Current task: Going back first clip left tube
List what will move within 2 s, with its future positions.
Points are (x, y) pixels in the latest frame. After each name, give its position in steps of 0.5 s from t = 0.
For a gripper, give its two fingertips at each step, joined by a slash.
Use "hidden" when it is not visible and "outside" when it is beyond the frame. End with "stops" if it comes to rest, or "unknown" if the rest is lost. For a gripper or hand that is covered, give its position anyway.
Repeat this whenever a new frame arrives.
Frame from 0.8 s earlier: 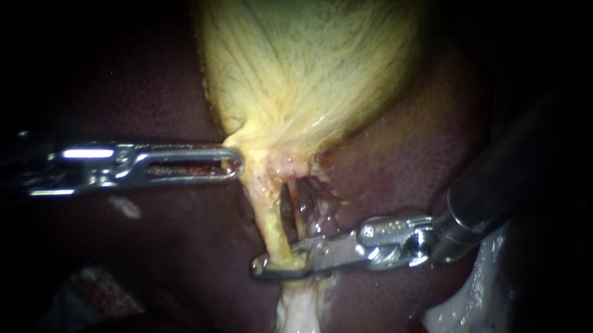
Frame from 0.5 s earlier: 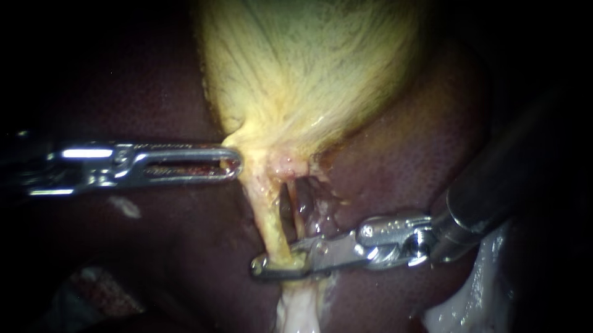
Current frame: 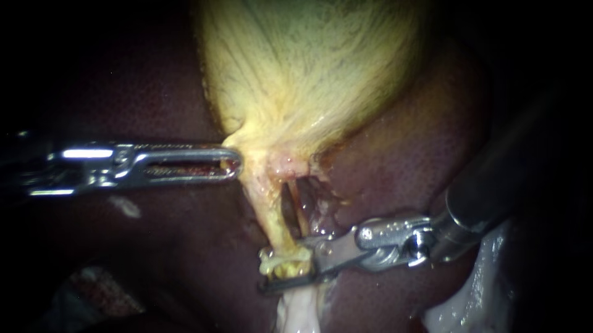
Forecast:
right gripper: (264, 252)/(259, 288) (270, 233)/(264, 280) (293, 218)/(289, 273) (339, 203)/(339, 260) (364, 186)/(363, 245)

